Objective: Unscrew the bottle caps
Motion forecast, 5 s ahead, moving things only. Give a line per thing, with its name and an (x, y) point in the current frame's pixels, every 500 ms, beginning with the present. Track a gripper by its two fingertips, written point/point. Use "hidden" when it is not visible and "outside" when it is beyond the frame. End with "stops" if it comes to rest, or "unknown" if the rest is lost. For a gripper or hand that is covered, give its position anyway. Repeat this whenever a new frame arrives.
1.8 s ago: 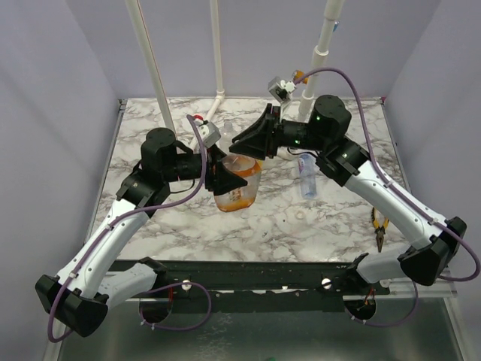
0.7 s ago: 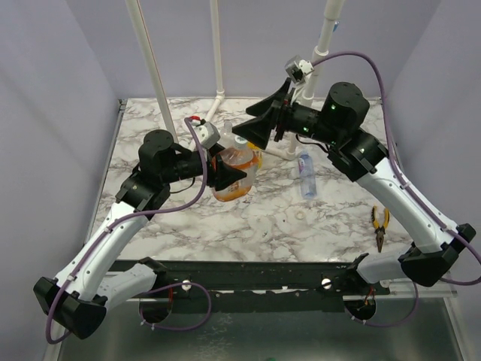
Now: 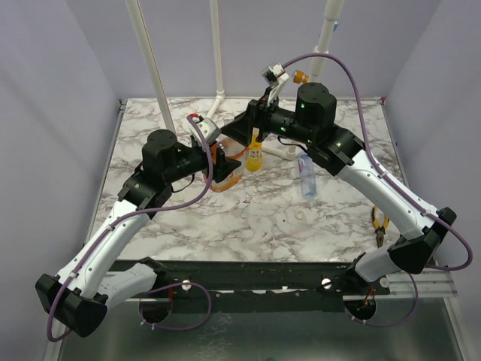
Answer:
wide clear bottle with orange label: (226, 163) (225, 165) (234, 177) (240, 191) (239, 188) (230, 174) (221, 161) (231, 171) (239, 184) (239, 190) (233, 188)
white cap with green mark: hidden hidden (241, 152) (243, 156) (243, 155) hidden hidden hidden (241, 150) (255, 150) hidden
robot's left gripper: (228, 147)/(241, 162) (228, 148)/(240, 162) (240, 160)/(248, 175) (249, 178)/(248, 196) (246, 176)/(248, 193) (228, 147)/(240, 161) (224, 144)/(237, 158) (224, 145)/(238, 158) (244, 171)/(248, 188) (245, 176)/(248, 193) (233, 169)/(241, 187)
robot's right gripper: (221, 129)/(234, 119) (224, 131)/(229, 127) (229, 144)/(232, 138) (236, 167)/(235, 158) (236, 166)/(236, 134) (224, 130)/(241, 117) (223, 128)/(236, 120) (224, 128)/(229, 125) (236, 157)/(237, 149) (245, 153)/(247, 144) (255, 187)/(260, 183)

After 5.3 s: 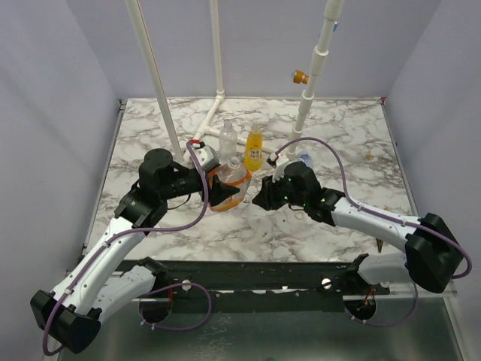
wide clear bottle with orange label: (228, 186) (227, 190) (227, 190) (227, 194) (227, 198) (222, 188) (212, 173) (206, 167) (202, 163) stops
robot's left gripper: (231, 171)/(239, 188) (229, 175)/(237, 192) (229, 175)/(237, 192) (231, 178)/(238, 195) (234, 184)/(240, 202) (230, 181)/(240, 206) (195, 163)/(218, 183) (192, 169)/(216, 188) stops
robot's right gripper: (254, 200)/(259, 197) (254, 200)/(261, 198) (249, 198)/(267, 191) (242, 179)/(256, 156) (231, 184)/(237, 167) (230, 177)/(234, 168) (220, 162)/(226, 156) (210, 154)/(215, 149) (202, 152)/(208, 147) (200, 151)/(207, 145) (198, 153)/(206, 145)

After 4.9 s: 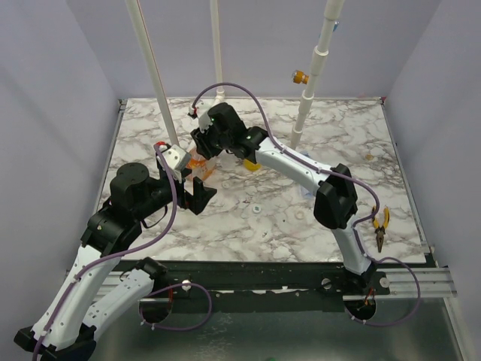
slim bluish clear water bottle: (307, 176) (307, 176) (307, 176) (307, 176) (308, 174) (309, 172) (311, 171) (314, 172) (287, 165) (251, 147) (232, 144)
white cap with red mark: (303, 150) (303, 150) (303, 150) hidden hidden hidden hidden (316, 147) (289, 136) (253, 112) (233, 109)
robot's left gripper: (193, 171)/(217, 190) (193, 171)/(217, 189) (194, 171)/(218, 189) (196, 171)/(219, 191) (200, 173)/(222, 192) (199, 173)/(221, 193) (200, 174)/(221, 194) (204, 177)/(224, 197) (220, 180)/(238, 194) (233, 180)/(246, 193) (229, 171)/(244, 185)
robot's right gripper: (198, 152)/(205, 144) (197, 158)/(209, 146) (198, 157)/(216, 139) (258, 159)/(284, 153) (302, 170)/(326, 176) (297, 156)/(319, 162) (301, 166)/(318, 172) (307, 168)/(318, 173) (282, 159)/(293, 161) (239, 138)/(249, 137) (220, 141)/(231, 139)

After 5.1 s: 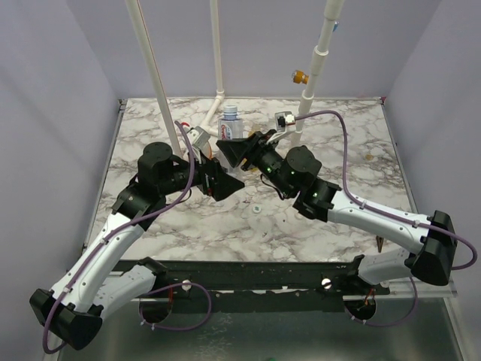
slim bluish clear water bottle: (230, 144) (225, 149) (226, 157) (227, 164) (227, 171) (224, 178) (219, 182) (215, 177) (213, 172) (215, 174) (220, 180)
white cap with red mark: (231, 109) (224, 114) (228, 120) hidden hidden hidden hidden (219, 144) hidden hidden hidden
robot's left gripper: (228, 170)/(244, 183) (230, 166)/(238, 172) (233, 173)/(238, 179) (233, 183)/(237, 191) (231, 189)/(234, 198) (227, 175)/(239, 198) (232, 176)/(239, 186) (226, 167)/(233, 176) (221, 163)/(230, 172) (221, 164)/(230, 172) (235, 174)/(240, 183)
robot's right gripper: (219, 141)/(230, 139) (212, 144)/(223, 141) (209, 128)/(231, 118) (215, 140)/(232, 130) (218, 138)/(224, 134) (215, 148)/(221, 144) (209, 148)/(215, 143) (212, 139)/(229, 130) (209, 142)/(224, 135) (212, 142)/(219, 139) (221, 150)/(225, 145)

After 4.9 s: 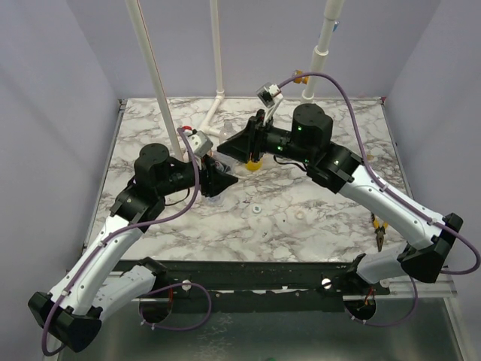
slim bluish clear water bottle: (219, 177) (222, 188) (223, 183) (214, 167) (213, 165) (211, 165) (212, 166) (220, 180) (224, 193) stops
white cap with red mark: hidden (229, 156) (229, 152) (221, 141) hidden hidden hidden (224, 146) (229, 162) (235, 159) (262, 110)
robot's left gripper: (231, 169)/(238, 178) (240, 184)/(242, 194) (236, 178)/(240, 188) (221, 160)/(229, 169) (219, 158)/(228, 167) (217, 157)/(226, 165) (217, 156)/(226, 164) (233, 170)/(239, 180) (241, 189)/(242, 200) stops
robot's right gripper: (220, 145)/(225, 141) (223, 164)/(223, 156) (222, 151)/(232, 127) (214, 135)/(232, 122) (211, 137)/(226, 127) (210, 138)/(218, 133) (210, 139)/(215, 136) (218, 149)/(220, 144) (225, 169)/(223, 161) (229, 170)/(228, 162) (250, 121)/(254, 114)

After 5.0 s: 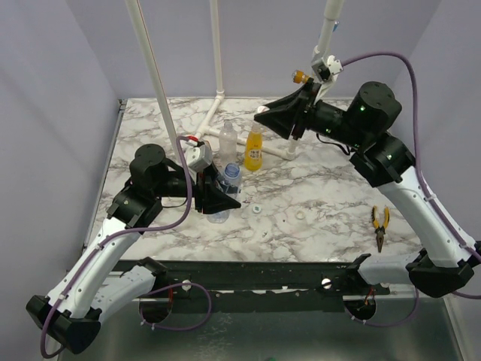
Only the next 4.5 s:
slim bluish clear water bottle: (224, 194) (222, 188) (221, 183) (222, 184) (222, 185) (222, 186) (222, 186) (222, 187) (223, 185) (254, 184)
white cap with red mark: (262, 110) hidden hidden hidden hidden (275, 214) stops
robot's left gripper: (241, 191)/(241, 203) (236, 181)/(239, 193) (235, 177)/(239, 189) (236, 178)/(240, 190) (236, 179)/(240, 191) (236, 180)/(239, 191) (236, 181)/(240, 193) (236, 181)/(240, 193) (236, 179)/(240, 192) (224, 175)/(237, 199)
robot's right gripper: (255, 116)/(259, 109) (278, 175)/(284, 174) (282, 208)/(288, 209) (279, 212)/(285, 213) (267, 209)/(280, 209) (262, 184)/(281, 183) (242, 167)/(256, 149) (225, 169)/(232, 150) (219, 163)/(221, 157) (251, 161)/(257, 156)

